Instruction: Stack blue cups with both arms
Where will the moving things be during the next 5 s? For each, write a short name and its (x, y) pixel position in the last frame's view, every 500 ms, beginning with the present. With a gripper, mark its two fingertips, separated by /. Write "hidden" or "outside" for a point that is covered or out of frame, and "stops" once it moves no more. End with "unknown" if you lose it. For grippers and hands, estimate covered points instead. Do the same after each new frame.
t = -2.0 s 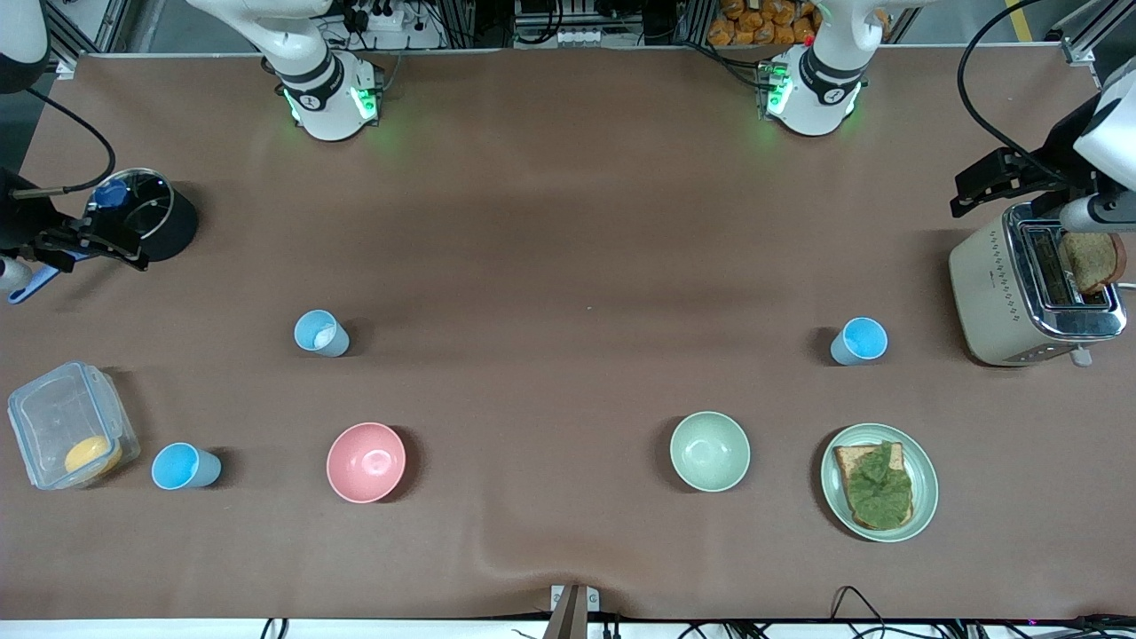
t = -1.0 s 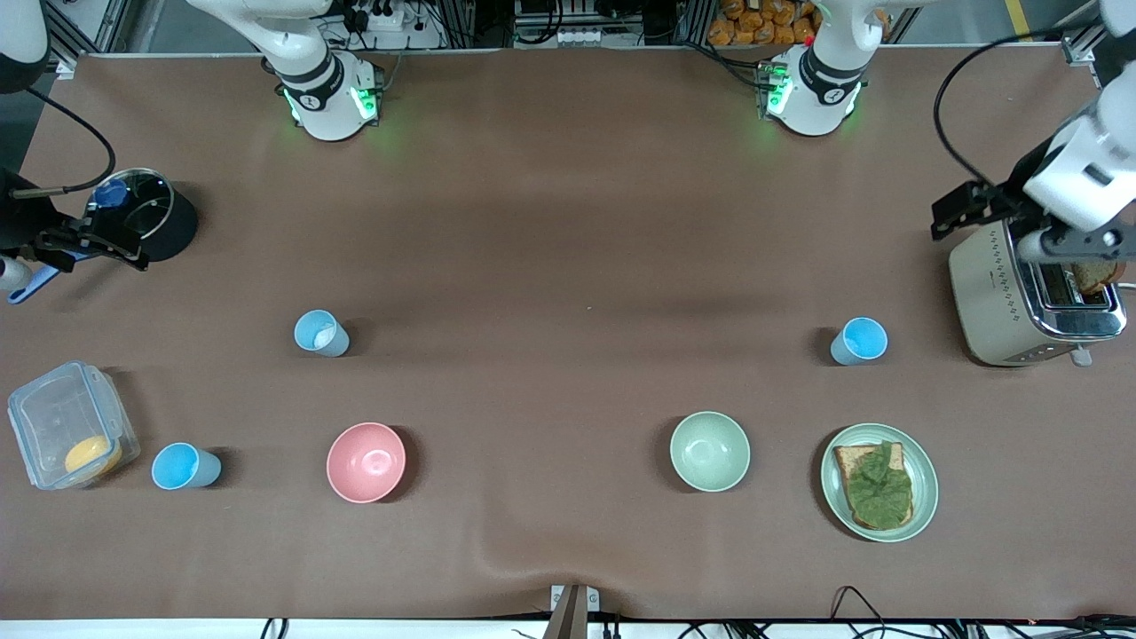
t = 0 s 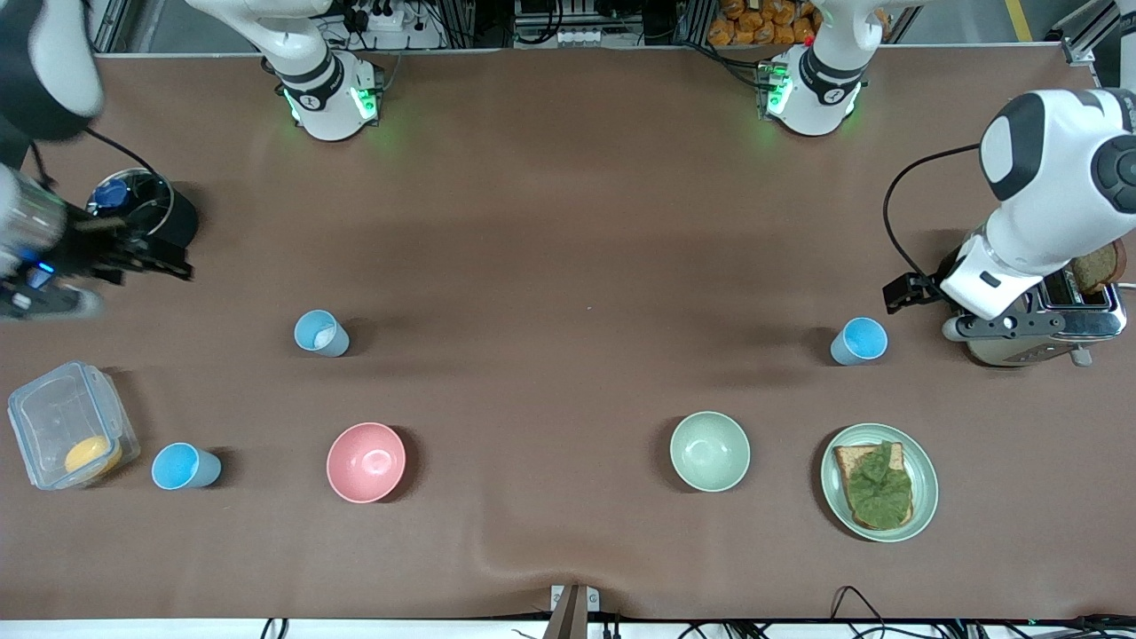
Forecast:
light blue cup: (321, 334) (321, 334) (321, 334) (321, 334) (321, 334) (328, 337) (397, 326) (477, 309) (511, 304) (533, 302) (533, 302)
blue cup: (859, 341) (859, 341) (859, 341) (859, 341) (858, 342) (856, 349) (865, 363) (870, 370) (857, 373) (831, 374) (776, 370)
robot's left gripper: (891, 310)/(949, 308) (885, 326)/(941, 323) (870, 339)/(922, 335) (852, 347)/(902, 345) (848, 349)/(894, 346) (862, 354)/(876, 353) (874, 362)/(878, 361) (900, 373)/(902, 373) (886, 375)/(889, 374) (838, 373)/(840, 372) (802, 369)/(804, 368)
robot's right gripper: (127, 279)/(190, 275) (244, 331)/(301, 326) (292, 339)/(346, 341) (312, 327)/(361, 330) (329, 327)/(353, 328) (330, 337)/(332, 337) (418, 311)/(419, 312) (524, 301)/(525, 302) (537, 308)/(539, 308) (543, 306)/(555, 311) (460, 324)/(508, 343)

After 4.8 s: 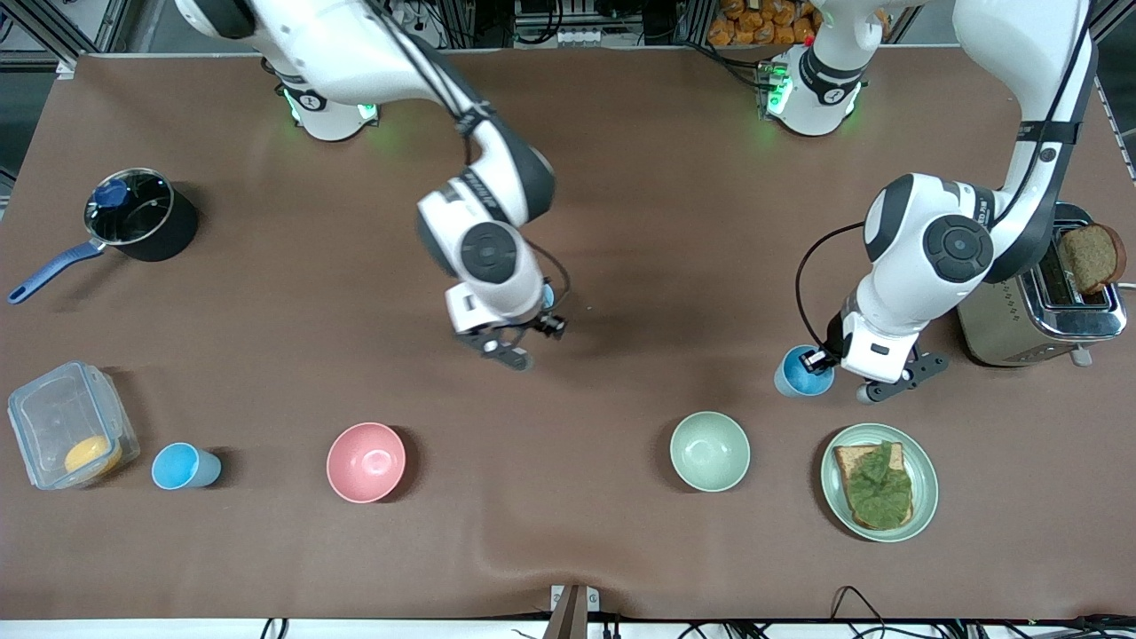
blue cup: (804, 371) (731, 369) (572, 301) (520, 256) (525, 277) (529, 291) stops
robot's left gripper: (814, 370)/(817, 369) (742, 367)/(745, 366) (590, 298)/(593, 297) (538, 256)/(540, 255) (541, 272)/(543, 271) (541, 286)/(544, 286) (531, 293)/(556, 288) (577, 319)/(632, 305) (740, 333)/(801, 312) (884, 312)/(947, 284) (939, 247)/(1012, 235)
robot's right gripper: (512, 316)/(545, 332) (352, 339)/(408, 348) (183, 330)/(244, 321) (137, 303)/(204, 291) (134, 312)/(199, 299) (103, 308)/(172, 297) (82, 298)/(154, 286) stops

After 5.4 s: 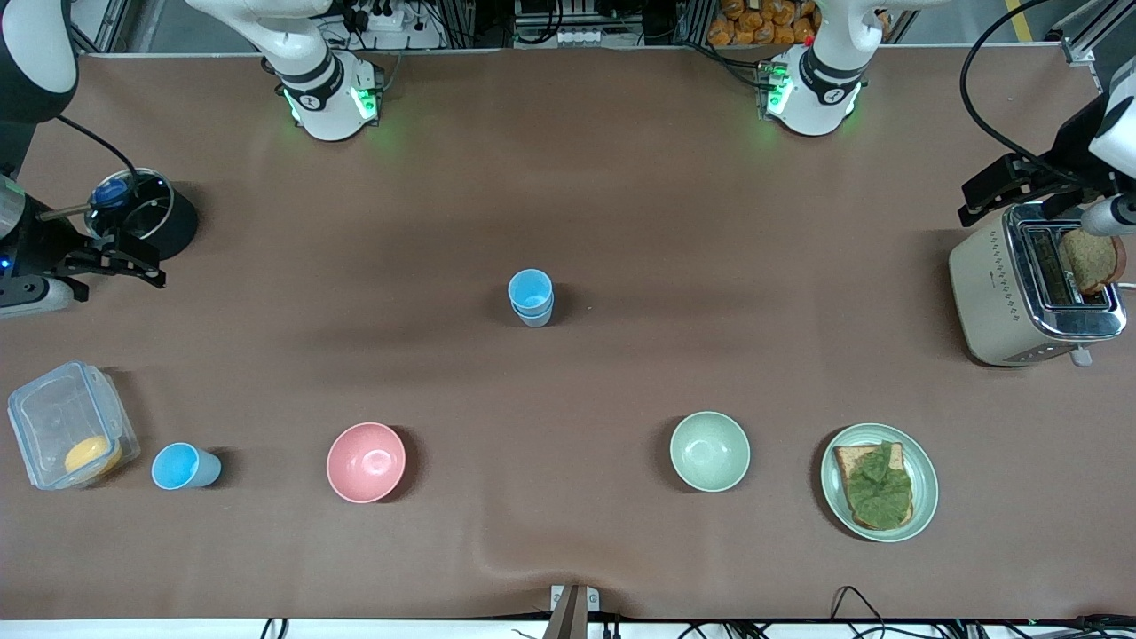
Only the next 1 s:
robot's left gripper: (965, 221)/(1041, 214) (948, 217)/(1024, 212) (911, 212)/(987, 212)

